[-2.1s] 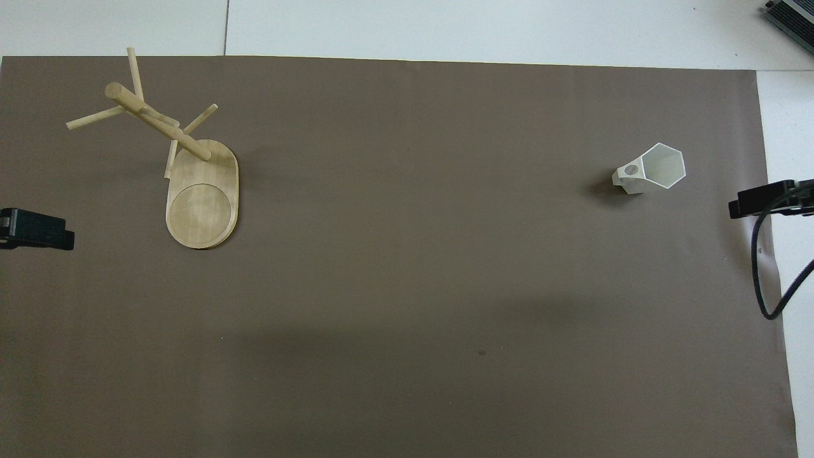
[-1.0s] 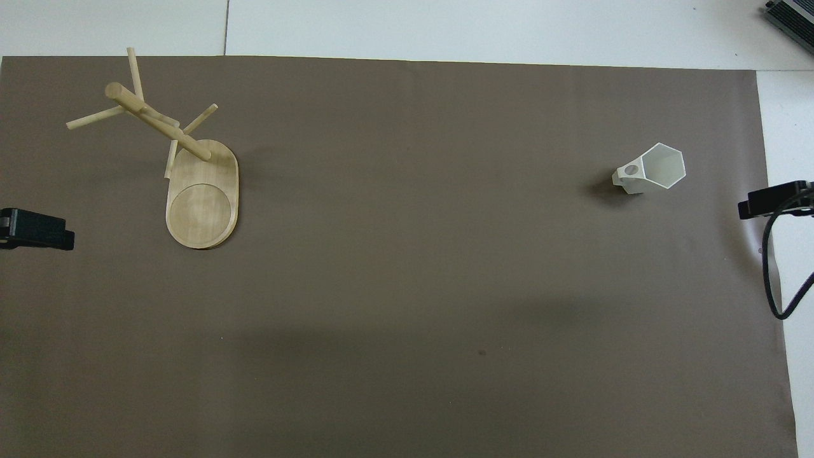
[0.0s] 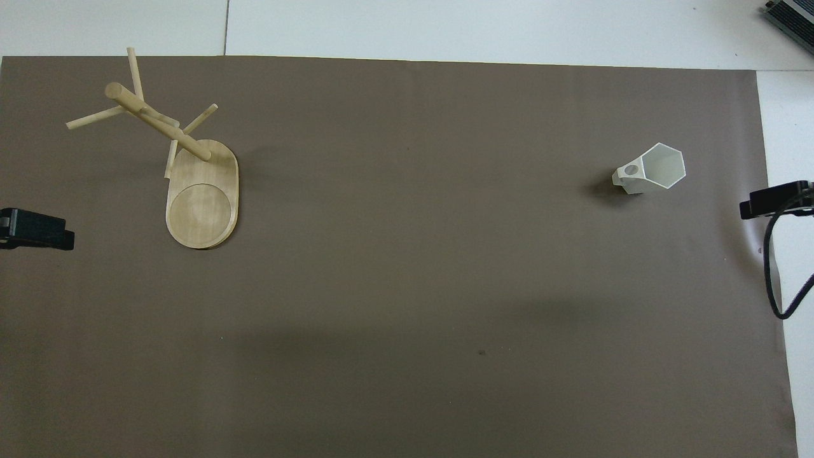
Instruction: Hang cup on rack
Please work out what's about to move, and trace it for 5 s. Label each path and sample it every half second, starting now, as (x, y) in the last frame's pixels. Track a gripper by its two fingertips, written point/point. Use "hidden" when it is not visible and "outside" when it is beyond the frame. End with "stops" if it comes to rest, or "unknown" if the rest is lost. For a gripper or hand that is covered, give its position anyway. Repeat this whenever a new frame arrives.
robot's right gripper: (813, 209)/(747, 211) (813, 209)/(747, 211) outside/(750, 186) (796, 164)/(731, 165) (746, 149)/(690, 154) (717, 148)/(667, 159) (712, 156)/(664, 167) (709, 162)/(662, 170) (711, 165)/(664, 169) (700, 166)/(667, 169) (686, 168)/(674, 169)

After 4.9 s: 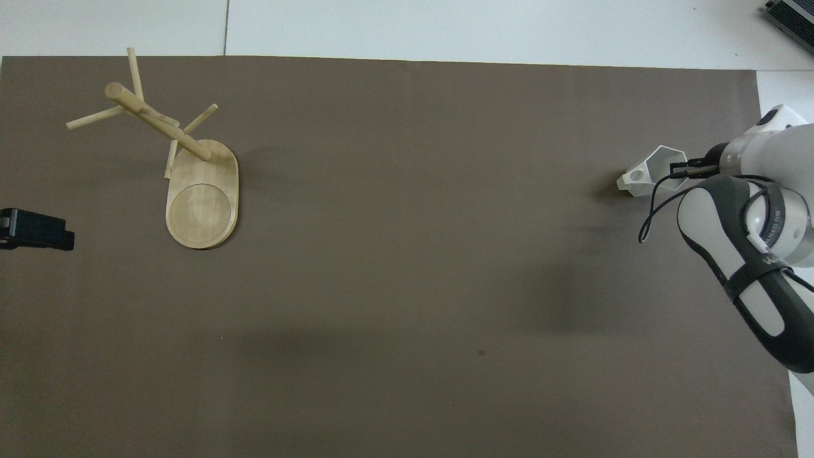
white hexagonal cup: (654, 172) (658, 167) (655, 172) (623, 172) (559, 171) (474, 182) (430, 186) (388, 188) (374, 190) (369, 193) (338, 195)
robot's left gripper: (64, 241)/outside (64, 241)/outside (64, 241)/outside (65, 241)/outside (66, 244)/outside (64, 274)/outside (87, 289)/(12, 326) (124, 299)/(63, 356) (132, 286)/(91, 358) (177, 230)/(174, 306) (198, 209)/(208, 275)
robot's right gripper: (687, 168)/(673, 169) (680, 165)/(677, 166) (678, 170)/(675, 170) (659, 172)/(656, 172) (588, 173)/(586, 173) (501, 184)/(498, 184) (460, 190)/(457, 190) (412, 198)/(410, 197) (411, 199)/(409, 198) (407, 201)/(405, 201) (380, 202)/(377, 201)

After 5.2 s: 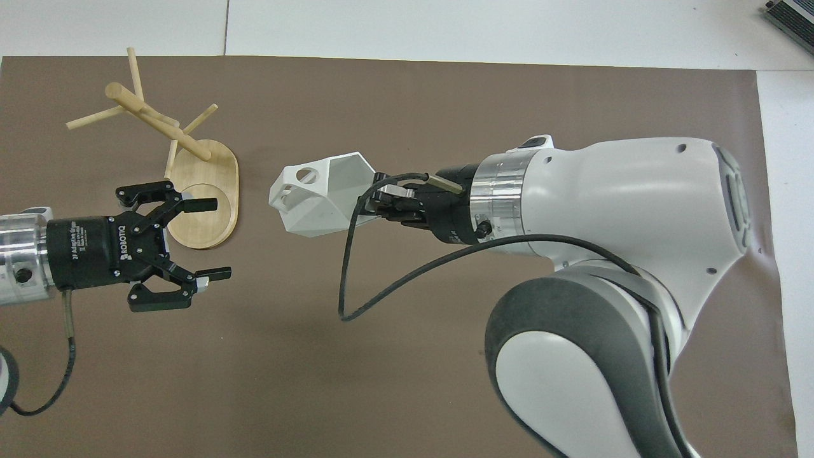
white hexagonal cup: (323, 195) (290, 210) (290, 210) (290, 211) (290, 214) (295, 215) (301, 218) (302, 220) (301, 225) (290, 225) (265, 208)
robot's left gripper: (218, 203)/(231, 266) (259, 201)/(273, 265) (259, 199)/(271, 266) (267, 200)/(279, 267) (271, 203)/(281, 253) (279, 206)/(288, 256) (280, 207)/(289, 256) (280, 208)/(289, 257) (278, 213)/(285, 261) (267, 216)/(275, 262) (234, 206)/(252, 242)
robot's right gripper: (361, 207)/(359, 206) (330, 223)/(327, 222) (329, 223)/(327, 222) (329, 224)/(326, 223) (329, 226)/(326, 225) (336, 227)/(321, 220) (352, 227)/(315, 212) (369, 227)/(316, 203) (388, 212)/(338, 184) (432, 181)/(389, 147) (513, 154)/(467, 130)

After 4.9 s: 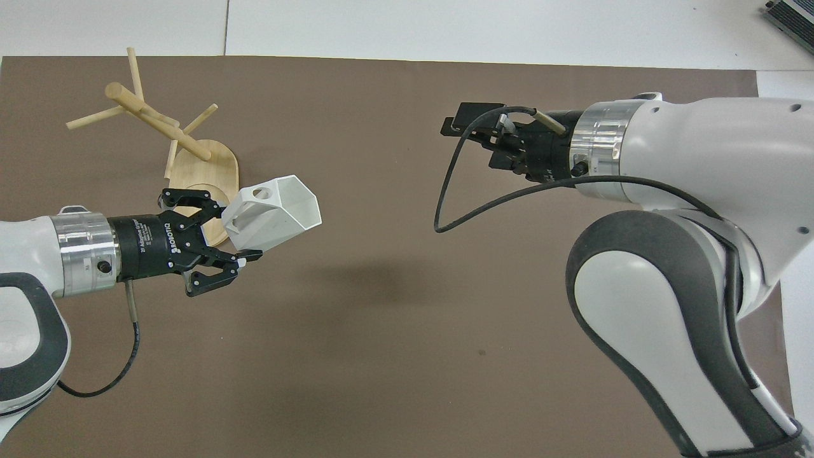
white hexagonal cup: (271, 214) (245, 188) (225, 167) (212, 147) (205, 141) (197, 137) (190, 136) (186, 134) stops
robot's left gripper: (243, 211)/(257, 250) (217, 194)/(240, 225) (198, 178)/(226, 203) (187, 160)/(218, 181) (183, 156)/(215, 175) (174, 155)/(206, 172) (171, 154)/(203, 170) (167, 153)/(200, 167) (157, 151)/(198, 167) (148, 147)/(195, 165) (128, 157)/(172, 184)
robot's right gripper: (490, 158)/(447, 127) (602, 151)/(553, 142) (683, 171)/(632, 160) (727, 192)/(666, 187) (749, 213)/(684, 209) (793, 214)/(721, 209) outside/(758, 202) outside/(752, 187) (810, 196)/(741, 186) (809, 199)/(740, 190) (805, 208)/(737, 199)

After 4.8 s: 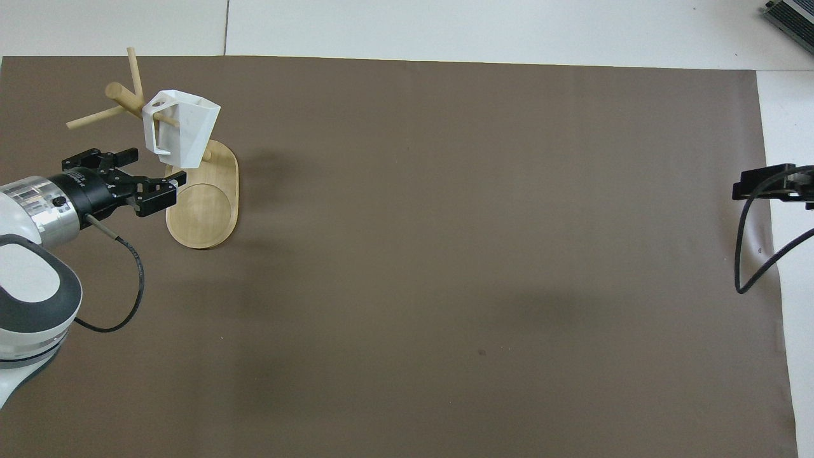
robot's left gripper: (136, 152)/(181, 173) (107, 168)/(148, 207) (54, 153)/(87, 212) (46, 136)/(47, 207) (50, 149)/(22, 210) (61, 171)/(4, 205) (72, 200)/outside (64, 192)/outside (92, 203)/(18, 207) (91, 206)/(17, 210) (90, 210)/(15, 213)
robot's right gripper: (808, 201)/(739, 191) (803, 221)/(734, 212) stops

